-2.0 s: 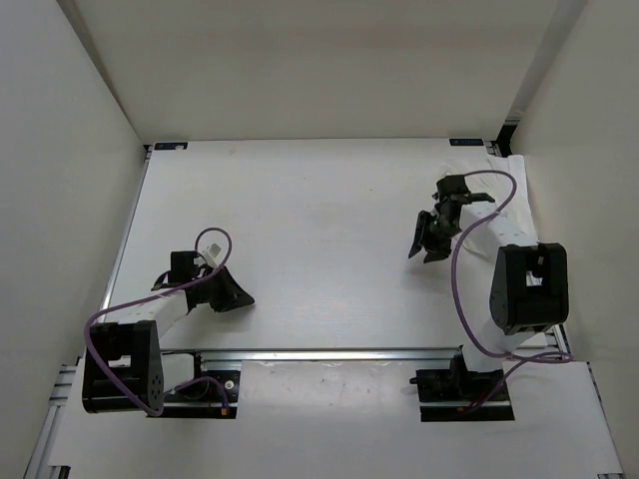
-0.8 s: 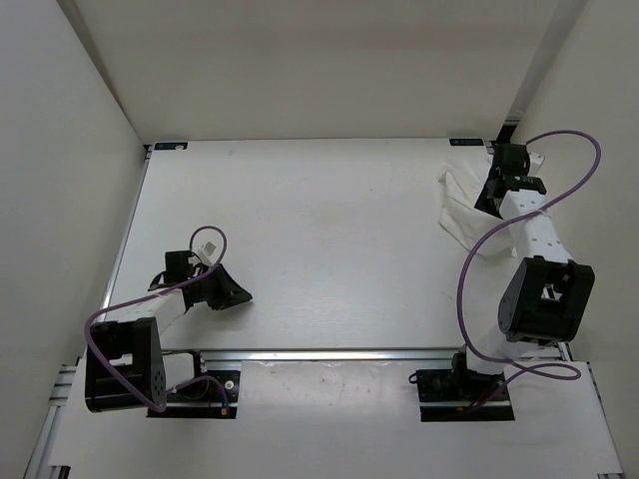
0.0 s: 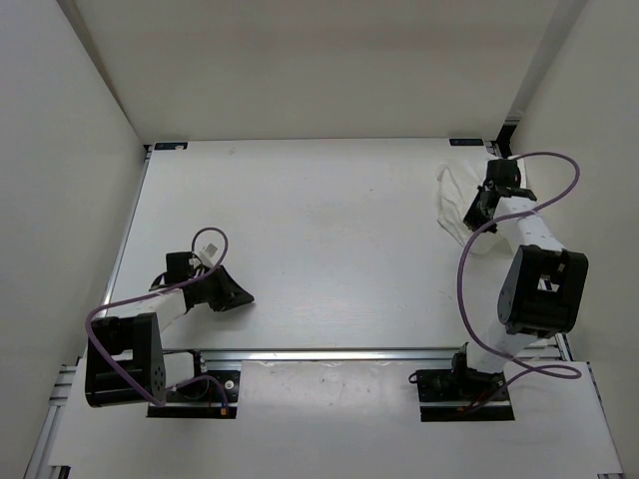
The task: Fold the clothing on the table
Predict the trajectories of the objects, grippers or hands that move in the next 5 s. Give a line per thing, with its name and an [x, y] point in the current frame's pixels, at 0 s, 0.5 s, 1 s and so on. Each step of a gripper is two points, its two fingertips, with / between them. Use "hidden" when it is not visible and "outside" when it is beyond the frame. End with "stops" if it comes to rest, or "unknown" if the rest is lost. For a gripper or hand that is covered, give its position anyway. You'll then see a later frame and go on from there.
white pleated skirt: [483, 205] [368, 228] [320, 236] [316, 237] [316, 237] [316, 237] [322, 236] [349, 233] [365, 232] stops
robot's right gripper: [471, 227]/[471, 227] [365, 213]/[375, 212] [380, 233]/[392, 237] [336, 238]/[346, 241] [358, 220]/[365, 221] [350, 230]/[367, 236] [343, 232]/[343, 232] [413, 181]/[413, 181] [407, 236]/[420, 240] [410, 284]/[422, 288] [404, 289]/[410, 291]

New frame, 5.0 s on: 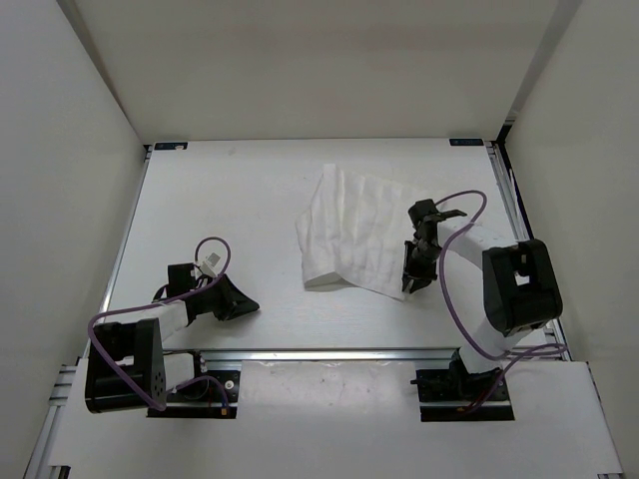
white pleated skirt: [364, 231] [362, 226] [360, 225] [358, 223] [357, 221] [365, 212] [343, 212] [339, 215] [343, 219] [355, 229] [363, 238]
robot's left gripper: [257, 306]/[258, 305] [256, 306]/[257, 304] [255, 305]/[256, 304] [254, 305]/[255, 304] [254, 304]/[254, 303] [254, 304]/[256, 302] [285, 276]/[285, 276] [280, 262]/[280, 262] [276, 241]/[276, 241] [280, 225]/[280, 225] [281, 222]/[281, 222]
robot's right gripper: [404, 289]/[410, 291] [403, 276]/[411, 277] [402, 270]/[411, 271] [401, 275]/[406, 275] [403, 263]/[403, 263] [417, 227]/[417, 227] [374, 247]/[374, 247] [360, 248]/[360, 248] [354, 262]/[354, 262] [378, 268]/[378, 268] [393, 282]/[393, 282]

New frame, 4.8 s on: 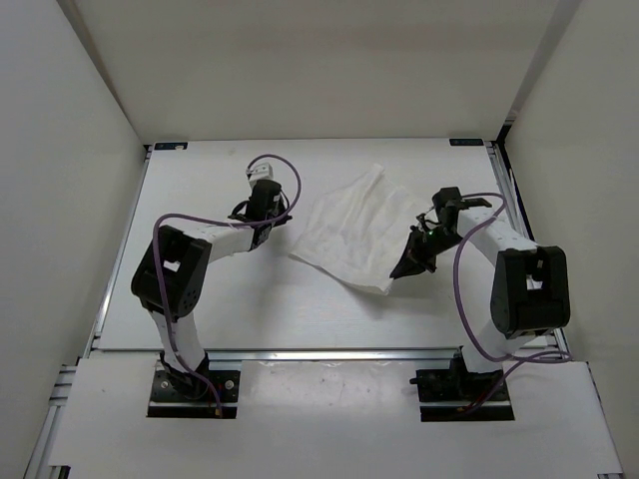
white pleated skirt: [360, 234] [367, 243] [376, 248] [379, 250] [379, 248] [363, 229] [355, 226] [359, 236] [355, 231] [348, 211] [339, 218]
robot's left gripper: [284, 211]/[284, 211] [272, 232]/[275, 231] [294, 269]/[296, 268] [308, 275]/[313, 273] [320, 279]/[326, 277] [306, 264]/[306, 264] [284, 253]/[287, 251] [282, 284]/[291, 279] [312, 279]/[312, 279] [286, 229]/[286, 229] [281, 229]/[281, 229]
robot's right gripper: [391, 277]/[391, 277] [408, 294]/[408, 294] [431, 305]/[431, 305] [432, 307]/[432, 307] [431, 303]/[431, 303] [420, 291]/[420, 291] [404, 255]/[404, 255] [418, 283]/[418, 283] [408, 288]/[408, 288] [405, 237]/[405, 237] [400, 232]/[400, 232]

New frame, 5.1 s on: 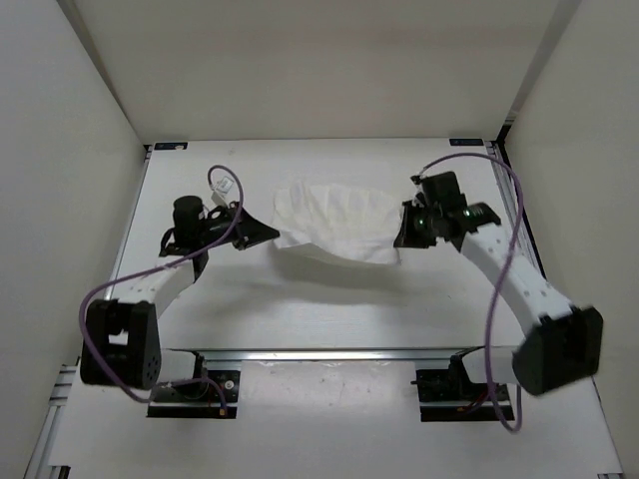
white pleated skirt: [337, 223] [341, 283] [341, 201] [334, 184] [334, 260] [333, 286] [336, 284] [338, 281] [348, 265] [326, 240] [326, 239]
robot's left gripper: [279, 232]/[279, 232] [269, 231]/[269, 231] [284, 171]/[284, 171] [278, 226]/[278, 226] [274, 293]/[277, 288] [262, 312]/[269, 307] [262, 330]/[271, 326] [280, 329]/[280, 329] [287, 298]/[287, 298] [281, 292]/[281, 292] [278, 289]/[278, 289]
robot's right gripper: [397, 242]/[397, 242] [416, 207]/[416, 207] [405, 171]/[405, 171] [404, 217]/[404, 217] [403, 278]/[414, 283] [400, 313]/[412, 317] [398, 323]/[410, 328] [393, 319]/[404, 324] [396, 310]/[402, 313] [387, 234]/[397, 238] [395, 272]/[406, 275]

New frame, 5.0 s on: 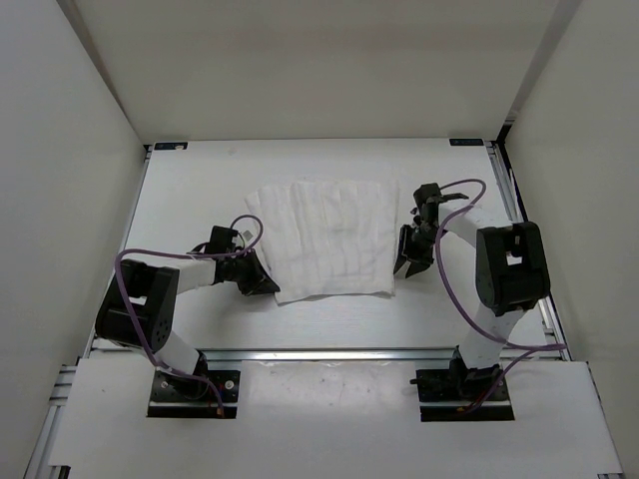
white pleated skirt: [326, 238] [331, 245] [334, 252] [332, 259] [343, 259] [346, 256] [349, 253] [351, 249] [350, 233] [342, 226] [334, 221]
robot's left gripper: [278, 289]/[278, 289] [277, 289]/[277, 289] [275, 295]/[275, 295] [270, 299]/[270, 299] [277, 254]/[277, 254] [285, 230]/[285, 230] [281, 258]/[281, 258] [293, 237]/[293, 237] [295, 204]/[295, 203] [266, 178]/[266, 177] [289, 198]/[289, 198]
robot's right gripper: [395, 272]/[405, 275] [381, 289]/[387, 292] [390, 304]/[390, 304] [397, 300]/[397, 300] [399, 284]/[399, 284] [395, 242]/[395, 242] [402, 301]/[402, 301] [399, 273]/[399, 273] [419, 206]/[421, 217] [381, 220]/[382, 221] [375, 225]/[380, 228]

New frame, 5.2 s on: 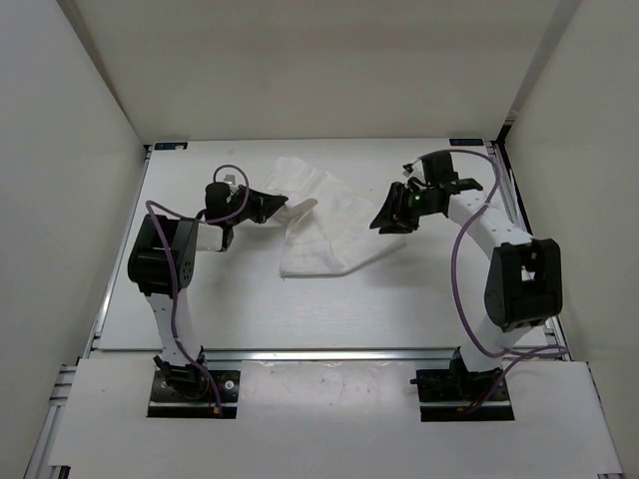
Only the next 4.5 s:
white pleated skirt: [330, 220] [322, 222] [323, 229] [326, 232] [327, 232] [327, 233] [328, 239] [324, 235] [332, 246] [340, 245]
robot's left gripper: [286, 199]/[286, 199] [264, 223]/[264, 223] [281, 265]/[281, 265] [281, 270]/[281, 270] [284, 274]/[284, 274] [283, 276]/[283, 276] [280, 280]/[280, 280] [276, 277]/[276, 277] [272, 310]/[272, 310] [276, 248]/[276, 248]
robot's right gripper: [370, 227]/[378, 231] [365, 255]/[369, 257] [399, 215]/[410, 221] [379, 288]/[393, 293] [382, 286]/[394, 291] [398, 272]/[410, 277] [388, 290]/[393, 292] [394, 259]/[394, 259] [397, 318]/[397, 318] [397, 267]/[397, 267]

